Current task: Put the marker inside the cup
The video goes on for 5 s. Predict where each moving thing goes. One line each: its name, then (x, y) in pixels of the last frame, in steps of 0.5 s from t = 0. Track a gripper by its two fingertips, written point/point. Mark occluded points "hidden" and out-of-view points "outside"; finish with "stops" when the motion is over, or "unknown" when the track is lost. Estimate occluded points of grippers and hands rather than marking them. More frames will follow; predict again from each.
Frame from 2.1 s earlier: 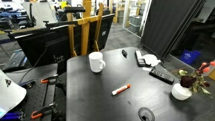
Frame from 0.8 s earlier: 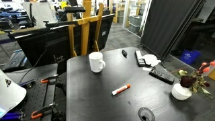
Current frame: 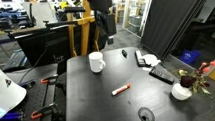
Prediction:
orange and white marker: (121, 89) (121, 89) (121, 89) (121, 89) (121, 89) (121, 89) (121, 89) (123, 91) (124, 91) (128, 81) (128, 65)
gripper: (111, 44)/(103, 36) (114, 67)/(107, 57) (112, 75)/(106, 64) (116, 77)/(109, 66) (129, 87)/(120, 75) (135, 90)/(124, 80) (136, 93)/(126, 84) (135, 90)/(131, 86) (135, 88)/(133, 86) (140, 78)/(138, 76) (139, 60)/(136, 59)

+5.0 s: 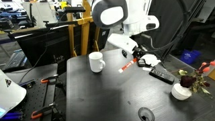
orange and white marker: (128, 65) (119, 62) (110, 58) (104, 55) (104, 53) (105, 51) (104, 49) (102, 46) (98, 41) (95, 39) (95, 43)
gripper: (139, 60)/(136, 59) (129, 53)/(127, 52) (118, 52)/(117, 51) (118, 52)/(116, 51) (115, 48)/(113, 46) (113, 44)/(111, 43) (110, 41)/(108, 41) (105, 35)/(103, 35) (99, 31)/(96, 31) (94, 27)/(91, 28) (94, 32)/(91, 32)

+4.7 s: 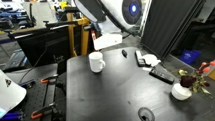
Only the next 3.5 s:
orange and white marker: (94, 40) (96, 46) (97, 52) (96, 61) stops
gripper: (93, 29)/(91, 29) (95, 34)/(92, 35) (96, 39)/(94, 40) (98, 42)/(91, 43) (102, 38)/(89, 40) (103, 26)/(90, 26) (102, 21)/(87, 21) (102, 21)/(87, 21)

